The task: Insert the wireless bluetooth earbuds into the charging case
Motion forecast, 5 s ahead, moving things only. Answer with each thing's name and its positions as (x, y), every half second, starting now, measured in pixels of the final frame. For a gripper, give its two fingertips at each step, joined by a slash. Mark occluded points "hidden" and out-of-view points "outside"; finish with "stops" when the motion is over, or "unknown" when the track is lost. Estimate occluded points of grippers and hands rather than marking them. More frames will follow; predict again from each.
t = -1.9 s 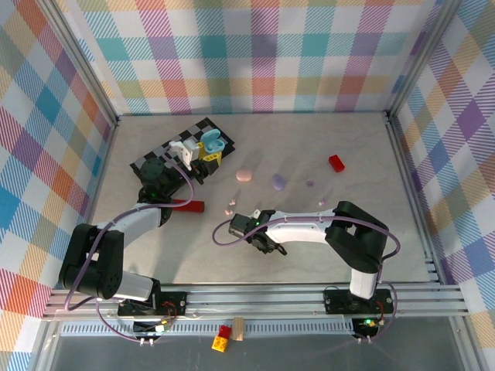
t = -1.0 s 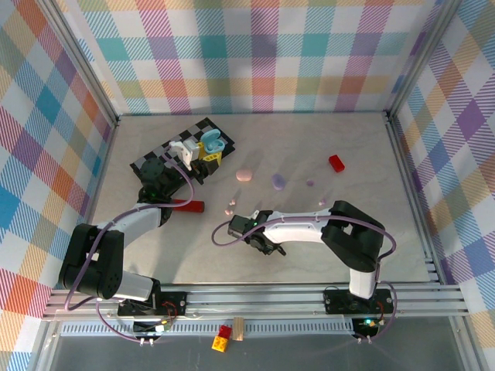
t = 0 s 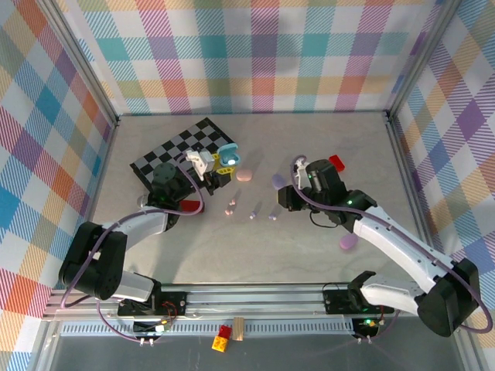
light blue charging case: (228, 156) (245, 169) (257, 177) (262, 180) (263, 180) (263, 180) (263, 179) (263, 178) (263, 177) stops
robot's left gripper: (229, 158)/(235, 167) (248, 174)/(252, 183) (259, 178)/(261, 187) (263, 182)/(265, 191) (264, 183)/(266, 192) (265, 182)/(266, 191) (265, 180)/(266, 190) (265, 179)/(266, 189) (265, 177)/(267, 186) (266, 173)/(268, 182) (266, 173)/(268, 184)
robot's right gripper: (278, 195)/(283, 195) (274, 185)/(278, 185) (268, 182)/(272, 181) (268, 181)/(271, 181) (269, 180)/(272, 180) (266, 180)/(273, 179) (268, 171)/(281, 168) (258, 169)/(270, 164) (268, 173)/(281, 169) (266, 172)/(272, 177) (265, 171)/(266, 173)

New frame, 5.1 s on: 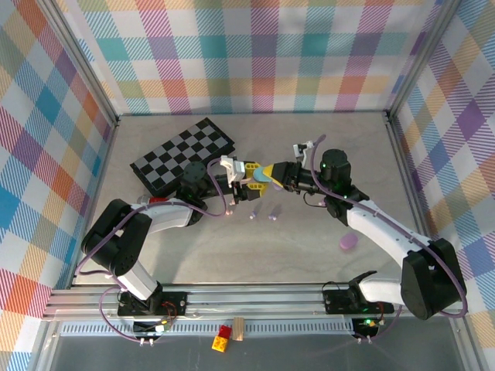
light blue charging case: (263, 174) (283, 176) (292, 167) hidden hidden hidden hidden hidden hidden hidden (289, 164)
lavender charging case: (278, 182) (278, 182) (278, 182) hidden hidden hidden hidden hidden hidden hidden (258, 199)
robot's left gripper: (266, 172)/(268, 185) (258, 166)/(265, 193) (247, 176)/(257, 201) (233, 165)/(246, 188) (230, 166)/(244, 186) (226, 165)/(242, 184) (225, 165)/(241, 184) (225, 165)/(241, 184) (228, 168)/(242, 189) (244, 181)/(249, 206) (256, 194)/(255, 213)
robot's right gripper: (265, 172)/(267, 174) (286, 172)/(289, 174) (293, 164)/(296, 167) (289, 156)/(295, 163) (288, 157)/(304, 162) (267, 185)/(283, 180) (273, 187)/(284, 182) (271, 185)/(283, 181) (268, 187)/(275, 185) (257, 198)/(260, 195) (259, 206)/(261, 202)

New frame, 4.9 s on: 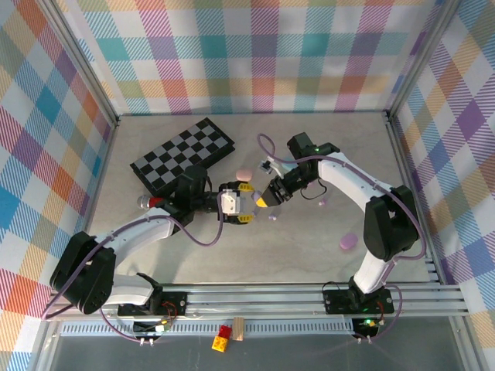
lavender charging case: (258, 198) (258, 202) (258, 202) (261, 200) (260, 196) (259, 195) (264, 188) (266, 182) (264, 179) stops
robot's left gripper: (254, 193)/(254, 215) (263, 199)/(262, 213) (262, 201)/(261, 209) (259, 199)/(260, 207) (259, 196)/(260, 202) (260, 197)/(260, 203) (256, 175)/(261, 204) (248, 166)/(257, 196) (259, 169)/(262, 194) (262, 173)/(264, 191) (264, 174)/(265, 189)
robot's right gripper: (258, 204)/(260, 201) (258, 209)/(260, 205) (258, 210)/(260, 205) (264, 207)/(268, 192) (265, 203)/(265, 194) (264, 203)/(264, 197) (274, 187)/(275, 184) (273, 182)/(273, 183) (269, 180)/(269, 183) stops

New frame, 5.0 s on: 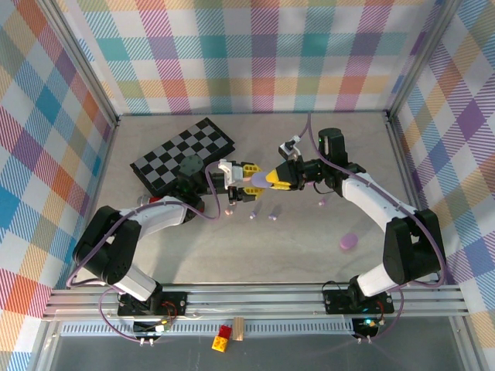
robot's left gripper: (264, 174)/(265, 189) (266, 175)/(266, 188) (266, 177)/(266, 187) (264, 180)/(265, 189) (263, 187)/(263, 196) stops
robot's right gripper: (267, 181)/(267, 183) (267, 180)/(267, 183) (267, 180)/(267, 182) (268, 171)/(272, 175) (262, 191)/(268, 171) (260, 193)/(265, 171) (261, 191)/(268, 169) (262, 188)/(269, 167) (265, 178)/(275, 155) (264, 188)/(271, 164) (262, 194)/(268, 172)

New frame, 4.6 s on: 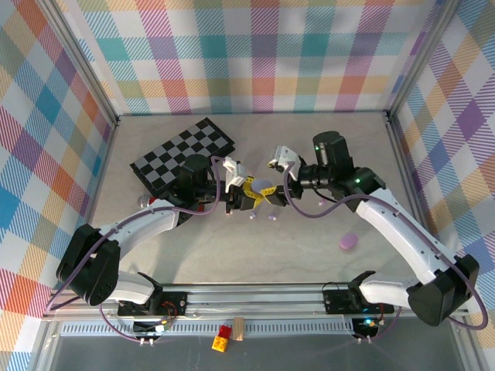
lavender charging case: (261, 187) (261, 186) (261, 186) (260, 184) (256, 181) (252, 178) (249, 176) stops
robot's left gripper: (263, 190)/(263, 198) (263, 189)/(263, 197) (262, 189)/(264, 197) (263, 189)/(263, 197) (259, 187)/(260, 195) (252, 184)/(254, 191) stops
robot's right gripper: (262, 192)/(268, 168) (262, 193)/(269, 171) (266, 187)/(274, 164) (269, 176)/(281, 156) (271, 184)/(282, 160) (284, 184)/(296, 180) (268, 200)/(280, 202) (260, 208)/(271, 208) (262, 214)/(272, 214) (265, 218)/(272, 218) (266, 219)/(272, 219)

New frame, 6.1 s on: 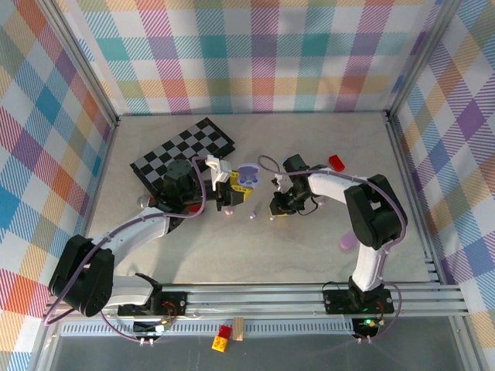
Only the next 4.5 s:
lavender charging case: (248, 175) (247, 174) (247, 174) (247, 174) (246, 173) (233, 165) (206, 151) (202, 148) stops
robot's left gripper: (249, 181)/(251, 189) (249, 180)/(251, 188) (249, 180)/(251, 188) (249, 180)/(251, 188) (248, 180)/(250, 187) (235, 171)/(238, 178) (209, 156)/(214, 161) (206, 154)/(210, 159) stops
robot's right gripper: (273, 214)/(275, 214) (275, 214)/(279, 213) (270, 215)/(276, 215) (268, 216)/(273, 217) (265, 216)/(271, 217) (267, 217)/(272, 217) (263, 218)/(270, 217) (258, 218)/(265, 217) stops

